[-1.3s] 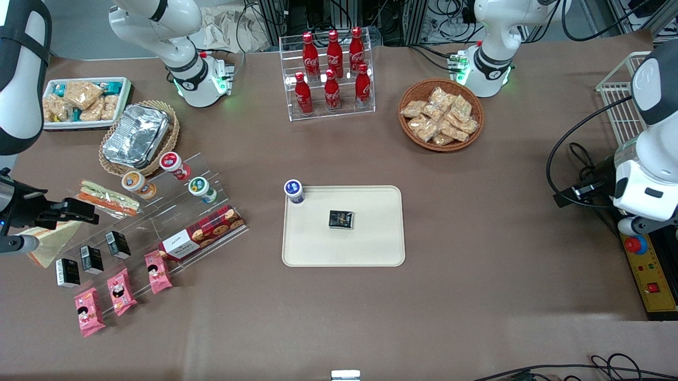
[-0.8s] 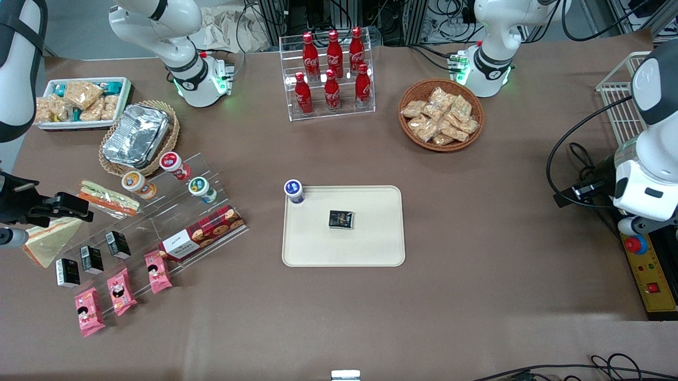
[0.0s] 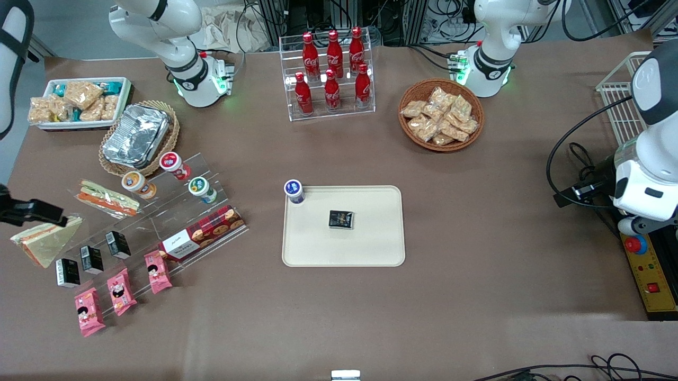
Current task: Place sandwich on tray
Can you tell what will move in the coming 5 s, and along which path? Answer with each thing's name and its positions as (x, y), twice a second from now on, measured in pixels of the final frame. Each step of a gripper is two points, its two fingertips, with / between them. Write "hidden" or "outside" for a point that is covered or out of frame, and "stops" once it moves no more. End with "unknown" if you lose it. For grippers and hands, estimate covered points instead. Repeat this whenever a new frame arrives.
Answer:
wrapped triangular sandwich: (49, 239) (49, 239) (49, 239) (49, 239) (48, 238) (48, 237) (47, 238) (62, 239) (143, 238) (238, 241) (298, 236)
gripper: (26, 222)/(65, 223) outside/(23, 248) outside/(30, 258) (5, 245)/(35, 256) (19, 243)/(47, 254) (24, 244)/(39, 248) (21, 246)/(30, 247) (31, 249)/(41, 247) (132, 244)/(141, 238) (233, 245)/(240, 237) (307, 240)/(310, 231)

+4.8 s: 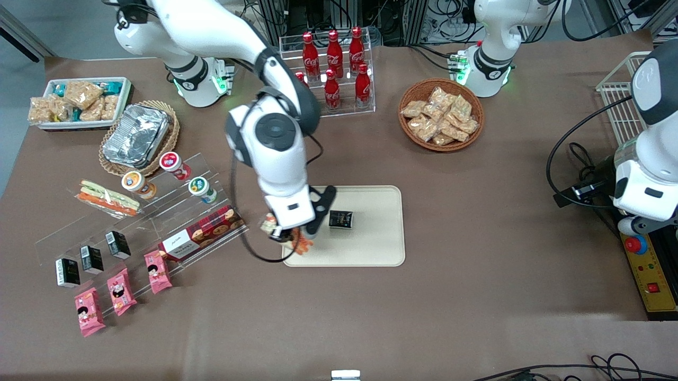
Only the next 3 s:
wrapped triangular sandwich: (287, 234) (318, 239) (321, 245) (324, 251) stops
gripper: (290, 239)/(294, 231) (327, 243)/(329, 235) (334, 255)/(335, 246) (337, 260)/(341, 237) (275, 259)/(297, 232) (162, 240)/(201, 223) (76, 233)/(120, 223)

